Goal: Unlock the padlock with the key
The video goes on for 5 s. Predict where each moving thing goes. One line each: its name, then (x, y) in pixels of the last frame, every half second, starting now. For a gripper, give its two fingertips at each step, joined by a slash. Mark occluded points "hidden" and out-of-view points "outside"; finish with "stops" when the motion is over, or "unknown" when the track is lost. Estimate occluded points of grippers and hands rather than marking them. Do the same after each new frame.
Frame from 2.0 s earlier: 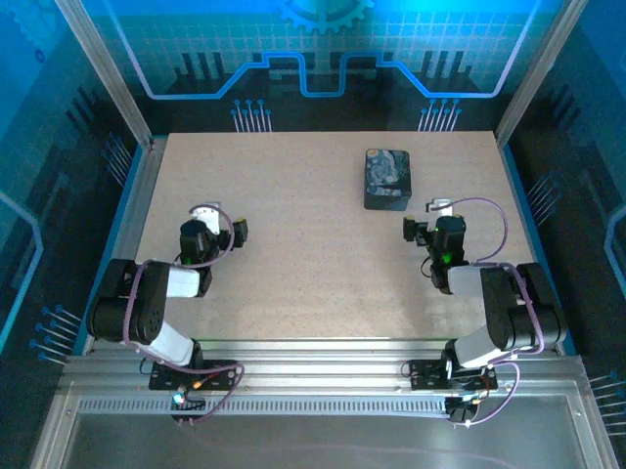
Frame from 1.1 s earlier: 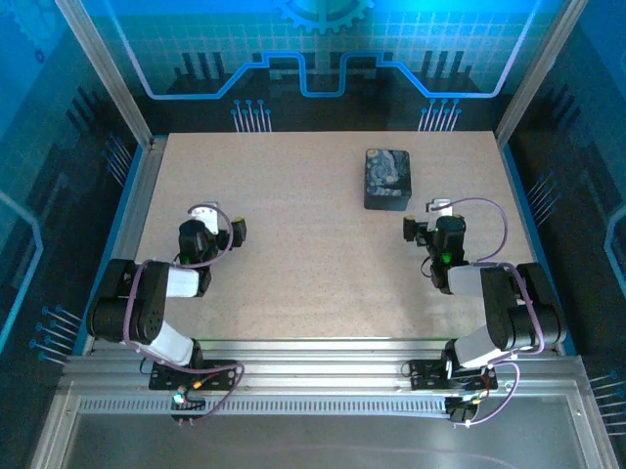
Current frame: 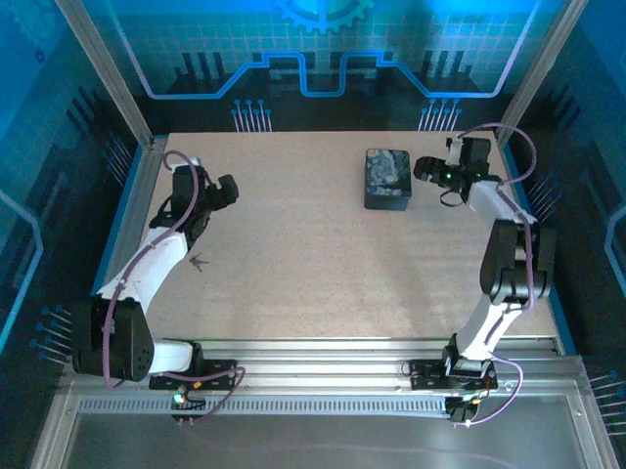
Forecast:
blue patterned tin box: (387, 179) (368, 183) (297, 223) (292, 226) (288, 225) (289, 221) (293, 218) (298, 217) stops
small metal padlock: hidden hidden hidden (322, 224) hidden (317, 238) stops
robot's left gripper: (193, 195)/(226, 183) (218, 223)/(252, 214) (222, 225)/(255, 214) (256, 229)/(287, 218) (272, 205)/(299, 193) (299, 187)/(324, 175) (246, 201)/(274, 185) (264, 226)/(290, 209) (268, 214)/(294, 197) (188, 250)/(211, 232) (184, 265)/(197, 253)
robot's right gripper: (419, 167)/(444, 173) (382, 179)/(398, 184) (307, 219)/(325, 220) (314, 208)/(333, 209) (305, 234)/(318, 234) (285, 244)/(299, 244) (313, 200)/(333, 201) (308, 193)/(324, 194) (317, 205)/(335, 206) (325, 203)/(345, 202) (310, 225)/(328, 221)

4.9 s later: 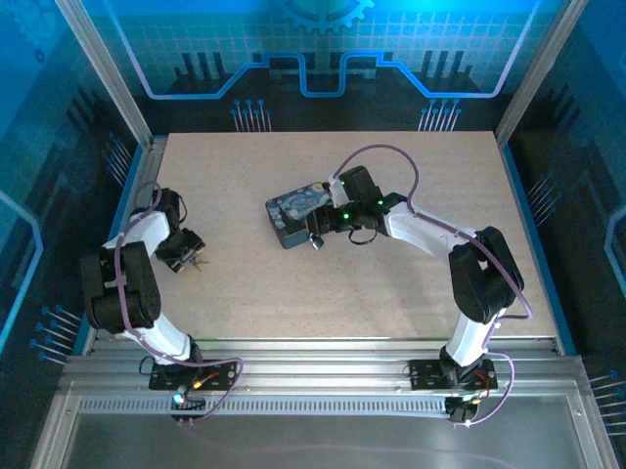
small keys on a ring: (198, 262) (198, 262) (209, 258) (254, 246) (348, 255) (365, 266) (376, 273) (376, 274) (378, 278) (380, 282) (380, 283)
robot's left gripper: (183, 265)/(196, 253) (191, 264)/(200, 256) (199, 259)/(201, 258) (234, 240)/(234, 240) (346, 249)/(346, 249) (367, 266)/(376, 267) (344, 257)/(358, 257) (313, 261)/(326, 260) (309, 260)/(322, 259) stops
robot's right gripper: (310, 224)/(328, 221) (309, 225)/(326, 223) (306, 228)/(324, 225) (318, 228)/(336, 227) (370, 239)/(384, 244) (399, 250)/(412, 258) (380, 256)/(392, 262) (366, 261)/(378, 263) (371, 268)/(380, 267) (373, 267)/(381, 267) (374, 274)/(385, 274)

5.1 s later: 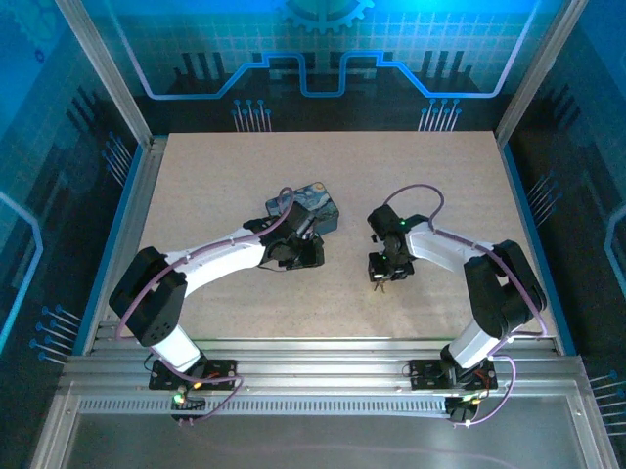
small keys on a ring: (380, 283) (380, 283) (379, 283) (379, 284) (379, 284) (369, 277) (346, 248) (339, 243) (335, 239) (333, 236) (331, 232)
robot's left gripper: (305, 261)/(318, 260) (305, 262)/(318, 260) (305, 262)/(318, 260) (305, 262)/(318, 260) (305, 262)/(318, 260) (311, 251)/(324, 250) (324, 234)/(334, 232) (327, 224)/(333, 221) (330, 221)/(334, 219) stops
robot's right gripper: (377, 278)/(388, 277) (376, 284)/(386, 285) (369, 275)/(382, 278) (371, 276)/(381, 278) (378, 277)/(381, 278) (371, 273)/(371, 273) (346, 243)/(346, 243) (336, 237)/(336, 237) (334, 235)/(334, 235) (333, 231)/(333, 231) (332, 230)/(333, 229)

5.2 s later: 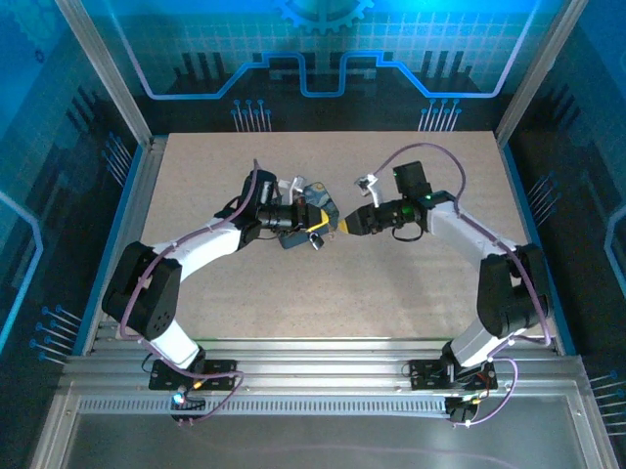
robot's right gripper: (340, 226)/(345, 224) (340, 231)/(345, 233) (331, 225)/(336, 228) (330, 226)/(331, 227) (332, 228)/(332, 228) (334, 234)/(334, 234) (333, 237)/(333, 237) (331, 236)/(331, 236) (332, 238)/(332, 238) (336, 230)/(341, 231) (340, 218)/(346, 224)

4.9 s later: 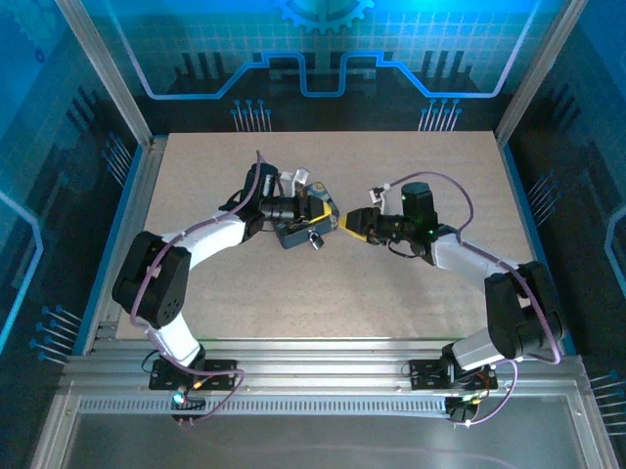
robot's right gripper: (340, 223)/(346, 228) (334, 216)/(339, 222) (331, 214)/(334, 218) (331, 215)/(332, 216) (333, 217)/(333, 217) (333, 223)/(333, 223) (333, 227)/(333, 227) (332, 229)/(332, 229) (332, 225)/(334, 227) stops

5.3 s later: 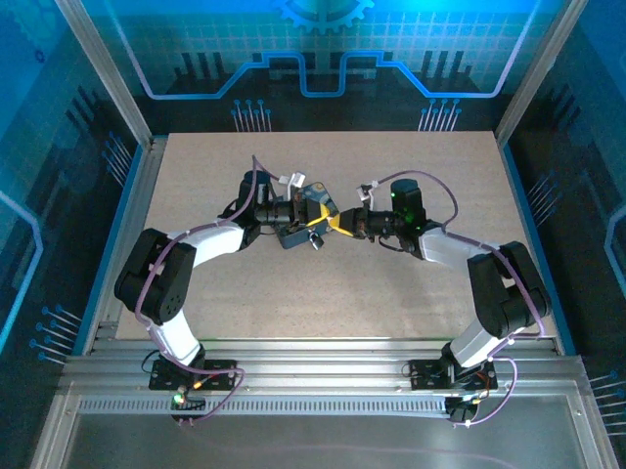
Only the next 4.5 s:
small metal padlock: (316, 239) (316, 239) (316, 239) hidden hidden hidden hidden (312, 235) (318, 226) (323, 221)
small keys on a ring: (329, 222) (335, 226) (342, 230) (355, 234) (364, 233) (366, 235) (364, 238) (354, 247) (343, 246) (340, 239)
robot's left gripper: (328, 213)/(328, 213) (322, 218)/(328, 212) (304, 228)/(317, 220) (305, 245)/(324, 237) (305, 242)/(322, 231) (306, 244)/(319, 236) (309, 240)/(317, 236) (308, 238)/(315, 234) (315, 225)/(320, 218) (321, 222)/(325, 215)
robot's right gripper: (332, 223)/(332, 223) (333, 228)/(333, 228) (345, 232)/(345, 232) (361, 236)/(361, 236) (367, 233)/(367, 233) (369, 232)/(369, 232) (368, 236)/(368, 236) (357, 250)/(357, 250) (346, 245)/(346, 245) (342, 235)/(342, 235)

